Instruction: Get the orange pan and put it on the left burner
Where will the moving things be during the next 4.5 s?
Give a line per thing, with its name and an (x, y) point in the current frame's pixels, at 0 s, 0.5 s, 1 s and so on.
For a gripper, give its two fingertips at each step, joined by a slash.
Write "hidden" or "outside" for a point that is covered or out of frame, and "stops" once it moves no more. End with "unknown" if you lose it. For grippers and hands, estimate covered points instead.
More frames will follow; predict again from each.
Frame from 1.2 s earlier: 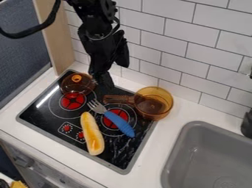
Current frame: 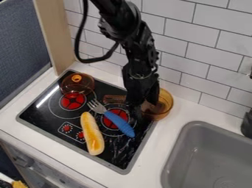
orange translucent pan: (148, 102) (150, 103) (144, 93) (118, 76) (70, 79) (50, 90) (46, 97) (46, 101) (49, 104) (49, 104)
black robot gripper: (138, 121)/(154, 104) (145, 123)/(153, 113) (137, 112)/(141, 108) (107, 94)/(112, 90) (60, 97)/(64, 93) (42, 108)/(46, 104) (39, 115)/(44, 111) (40, 118)/(45, 113) (43, 123)/(50, 114) (38, 128)/(56, 110)

